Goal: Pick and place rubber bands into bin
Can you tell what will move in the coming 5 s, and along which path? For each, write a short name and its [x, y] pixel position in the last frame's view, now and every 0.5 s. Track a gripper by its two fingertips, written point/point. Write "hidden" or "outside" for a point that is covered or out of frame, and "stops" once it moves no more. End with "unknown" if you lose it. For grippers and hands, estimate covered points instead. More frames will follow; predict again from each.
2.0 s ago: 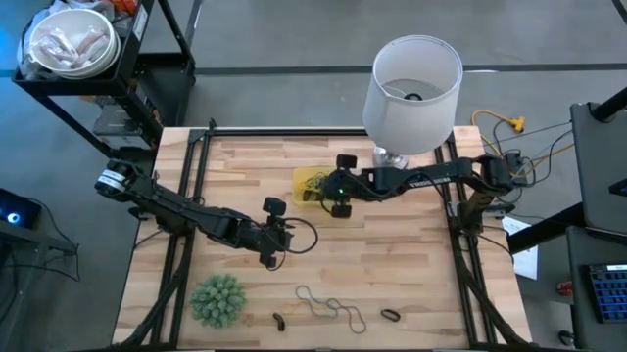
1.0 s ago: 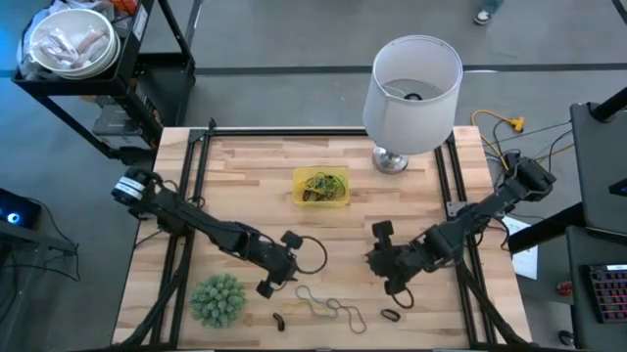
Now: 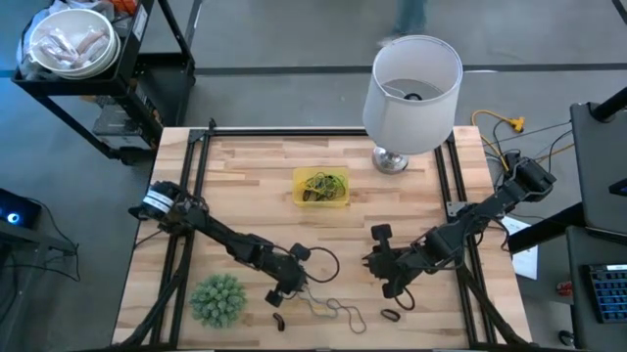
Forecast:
light gray rubber band: [315, 303] [315, 303] [316, 303] [316, 283] [318, 261] [320, 239] [321, 217] [320, 194] [320, 179] [321, 182] [321, 185]
robot's left gripper: [307, 285]/[303, 291] [304, 284]/[302, 290] [301, 287]/[301, 287] [311, 265]/[311, 265] [314, 237]/[314, 238] [314, 227]/[314, 227] [314, 192]/[314, 192] [314, 160]/[314, 160] [311, 160]/[311, 160] [311, 163]/[311, 166] [311, 175]/[312, 181]

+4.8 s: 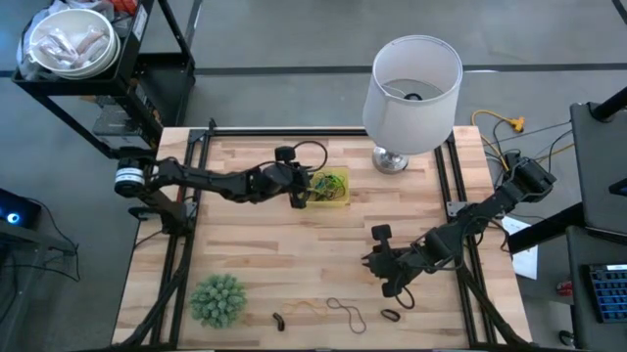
robot's left gripper: [311, 166]/[313, 172] [310, 208]/[310, 214] [294, 274]/[290, 280] [290, 291]/[286, 296] [291, 316]/[286, 322] [285, 321]/[281, 327] [283, 320]/[279, 325] [280, 317]/[276, 322] [280, 314]/[280, 314] [307, 260]/[307, 260] [315, 191]/[315, 191]

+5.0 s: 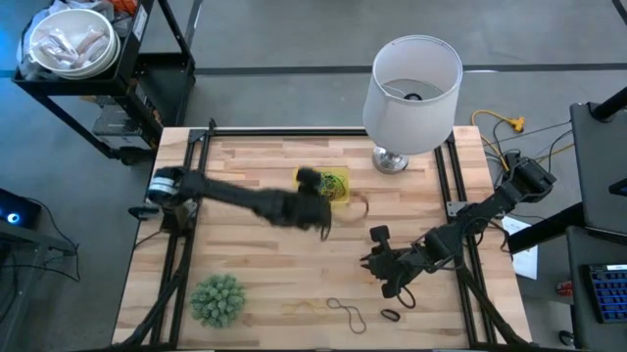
small oval black band: [391, 315] [391, 315] [391, 315] [391, 315] [391, 315] [391, 315] [391, 315] [391, 315] [391, 315] [390, 314] [367, 300]
robot's left gripper: [315, 191]/[315, 191] [313, 172]/[313, 172] [313, 172]/[313, 178] [300, 192]/[299, 199] [284, 221]/[282, 228] [278, 222]/[277, 230] stops
robot's right gripper: [361, 264]/[360, 261] [362, 264]/[361, 260] [362, 264]/[361, 260] [378, 295]/[377, 291] [383, 300]/[382, 297] [388, 310]/[387, 307] [387, 312]/[387, 309] [390, 309]/[389, 306] [385, 313]/[385, 310] [386, 313]/[386, 312] [368, 302]/[368, 301]

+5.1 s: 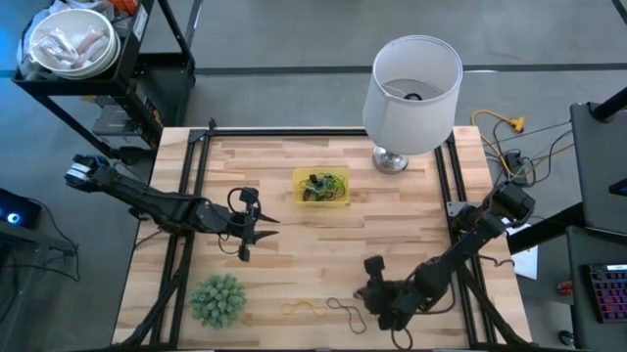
small oval black band: [362, 296] [337, 238] hidden [322, 181] stops
robot's left gripper: [279, 222]/[278, 230] [279, 222]/[278, 230] [278, 223]/[277, 230] [278, 223]/[277, 230] [278, 223]/[277, 230] [279, 251]/[276, 258] [305, 259]/[301, 266] [312, 270]/[310, 278] [304, 290]/[301, 298] [300, 296]/[298, 303] [302, 299]/[300, 306]
robot's right gripper: [359, 293]/[359, 293] [333, 239]/[333, 239] [333, 180]/[333, 180] [332, 174]/[332, 174] [328, 180]/[330, 173] [330, 201]/[330, 193] [356, 234]/[355, 227] [370, 241]/[370, 235] stops

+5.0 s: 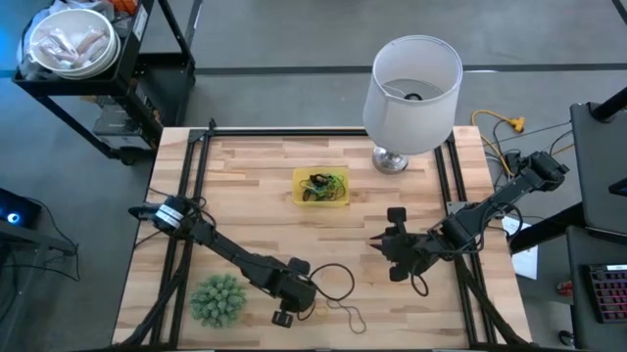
yellow rubber band: [305, 308] [305, 308] [305, 301] hidden hidden [319, 184] stops
robot's left gripper: [302, 299]/[300, 306] [302, 300]/[301, 304] [305, 287]/[305, 287] [313, 247]/[313, 247] [314, 186]/[314, 186] [314, 167]/[314, 167] [315, 166]/[315, 171] [305, 190]/[305, 196] [292, 237]/[290, 243] [278, 247]/[277, 254] [277, 248]/[276, 255]
robot's right gripper: [371, 243]/[371, 239] [371, 244]/[371, 239] [371, 244]/[371, 239] [371, 244]/[371, 239] [371, 244]/[370, 239] [371, 244]/[371, 239] [371, 244]/[371, 239] [361, 270]/[360, 266] [342, 300]/[340, 295] [336, 302]/[331, 294] [332, 300]/[328, 293]

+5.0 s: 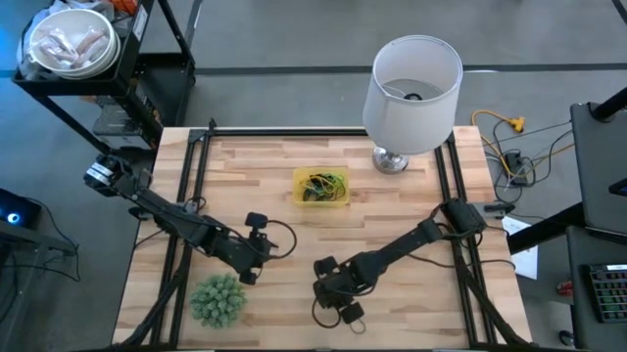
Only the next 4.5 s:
dark gray rubber band: [348, 314] [348, 314] [343, 310] [333, 287] [322, 246] [316, 207] [315, 190] [318, 187] stops
robot's left gripper: [277, 248]/[276, 255] [278, 248]/[277, 255] [278, 248]/[276, 255] [277, 248]/[276, 255] [277, 248]/[275, 255] [277, 248]/[275, 255] [276, 248]/[274, 254] [276, 248]/[275, 255] [278, 248]/[277, 255] [300, 247]/[299, 255]
robot's right gripper: [332, 300]/[328, 293] [332, 296]/[332, 296] [331, 292]/[331, 292] [324, 268]/[324, 268] [318, 227]/[318, 227] [318, 181]/[318, 181] [317, 166]/[317, 166] [324, 175]/[324, 175] [322, 178]/[322, 172] [328, 183]/[329, 178]

